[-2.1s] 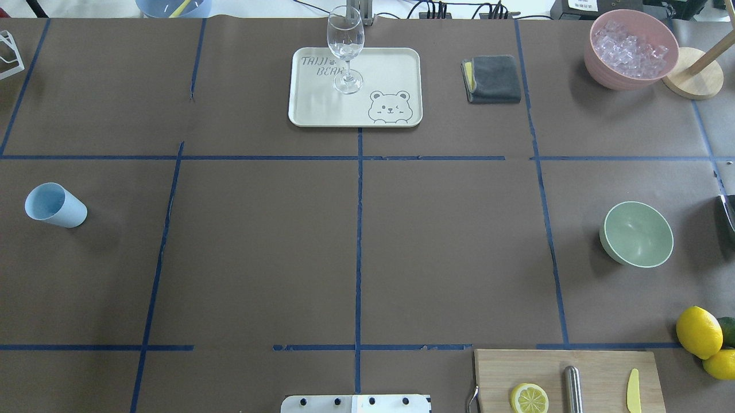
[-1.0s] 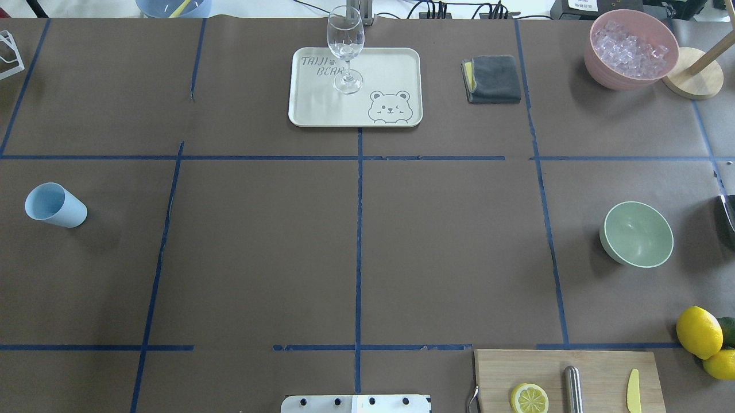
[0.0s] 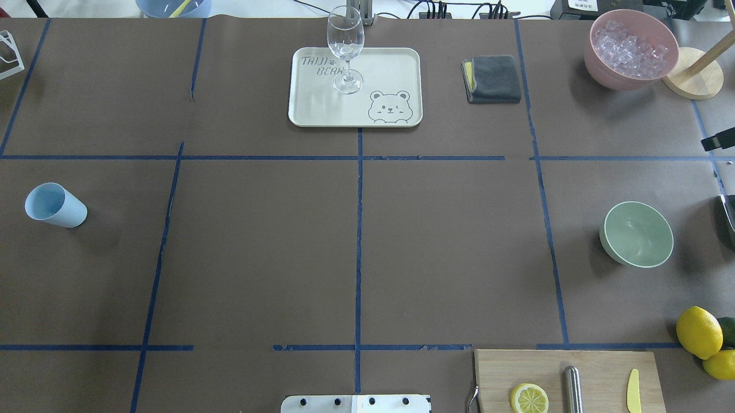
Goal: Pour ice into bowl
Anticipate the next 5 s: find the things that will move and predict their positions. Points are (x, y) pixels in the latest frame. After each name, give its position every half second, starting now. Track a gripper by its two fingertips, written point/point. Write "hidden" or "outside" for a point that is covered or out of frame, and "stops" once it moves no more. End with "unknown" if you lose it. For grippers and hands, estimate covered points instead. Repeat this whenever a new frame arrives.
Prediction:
green bowl: (636, 234) (636, 234) (636, 234) (632, 236) (608, 222) (528, 190) (359, 194) (294, 211) (266, 225) stops
robot's right gripper: (701, 147)/outside (647, 199)/(680, 187) (639, 223)/(670, 211) (646, 223)/(653, 220) (623, 205)/(625, 204) (508, 175)/(510, 175) (388, 193)/(390, 193) (308, 219)/(310, 219) (293, 231)/(297, 231) (276, 215)/(306, 216) (342, 145)/(388, 142)

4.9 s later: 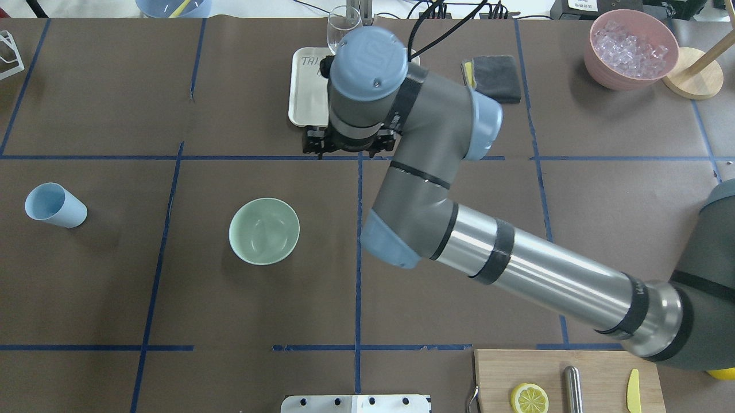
robot's left gripper: outside outside outside outside outside outside outside outside outside/(18, 175) outside/(39, 207) (24, 213)/(68, 214)
robot's right gripper: (325, 154)/(372, 152) (489, 89)/(531, 76) (666, 84)/(700, 64) outside outside outside outside outside outside stops

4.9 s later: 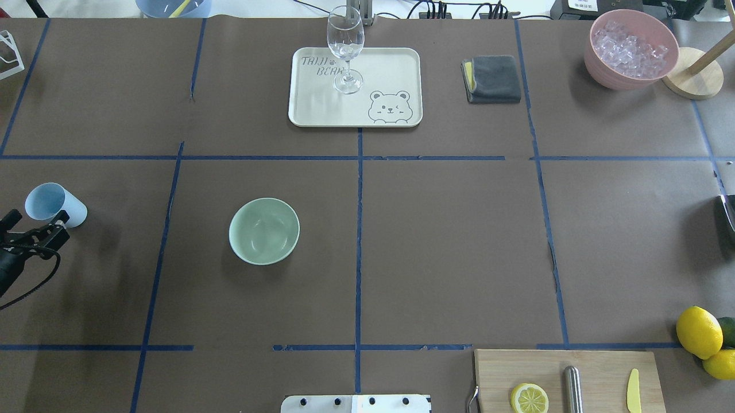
light blue cup: (56, 205) (60, 204) (61, 203) (56, 201) (60, 199) (79, 188) (99, 177) (130, 170) (178, 169) (212, 182) (222, 189)
ice cubes: hidden hidden hidden hidden hidden hidden (107, 180) (130, 174) (177, 171) (207, 179) hidden
robot's left gripper: (20, 212)/(65, 214) (42, 214)/(85, 215) (48, 208)/(91, 209) (39, 200)/(82, 199) (55, 198)/(94, 197) (66, 191)/(97, 191) (90, 172)/(124, 180) (122, 158)/(156, 174) (161, 151)/(190, 171) (196, 163)/(218, 183) (208, 167)/(224, 189)

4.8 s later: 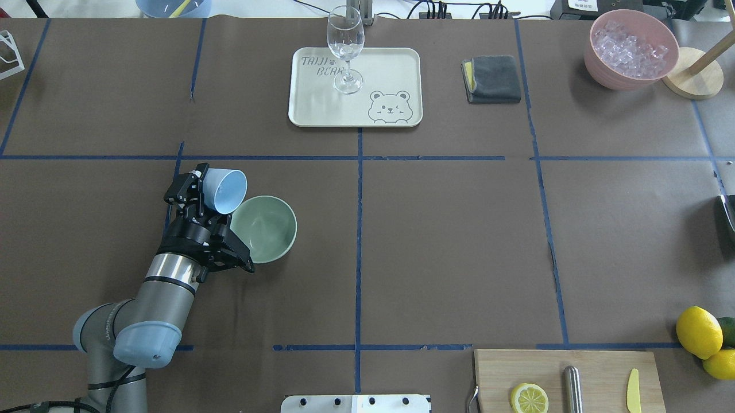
light blue cup: (222, 190) (222, 187) (218, 187) (210, 193) (208, 198) (212, 198) (216, 199) (218, 199) (217, 192) (213, 187) (208, 188)
robot's left gripper: (205, 167)/(223, 189) (212, 160)/(226, 183) (208, 162)/(220, 185) (195, 168)/(206, 190) (199, 177)/(207, 198) (207, 179)/(210, 199) (218, 178)/(213, 197) (222, 178)/(212, 194) (223, 174)/(212, 190) (210, 158)/(211, 178) (193, 161)/(222, 184)

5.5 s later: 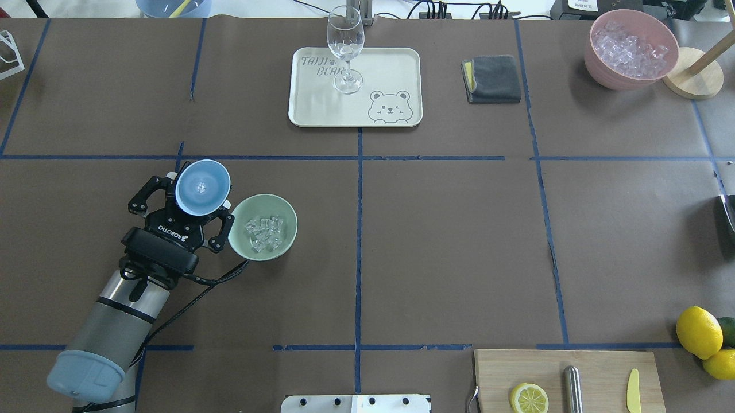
light blue cup: (202, 189) (171, 189) (130, 191) (72, 199) (44, 205) (54, 207) (60, 208) (61, 211) stops
robot's left gripper: (189, 169)/(226, 185) (162, 176)/(196, 186) (100, 186)/(132, 193) (47, 198)/(78, 200) (44, 204)/(75, 206) (60, 206)/(90, 206) (60, 207)/(92, 208) (50, 206)/(90, 207) (32, 188)/(75, 191) outside/(40, 150) outside

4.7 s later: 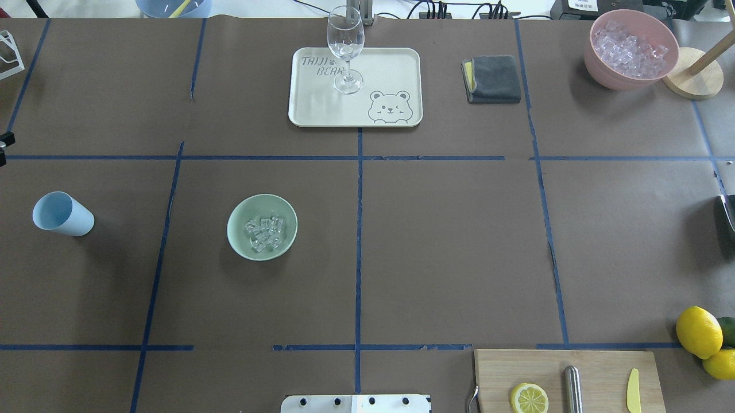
robot's left gripper: outside/(12, 137) outside outside outside stops
robot's right gripper: outside outside outside outside (620, 112)/(655, 98) (444, 133)/(489, 125) (309, 168)/(357, 167) (276, 206)/(319, 204) (286, 220)/(309, 219) (291, 223)/(293, 222) (283, 213)/(285, 213)

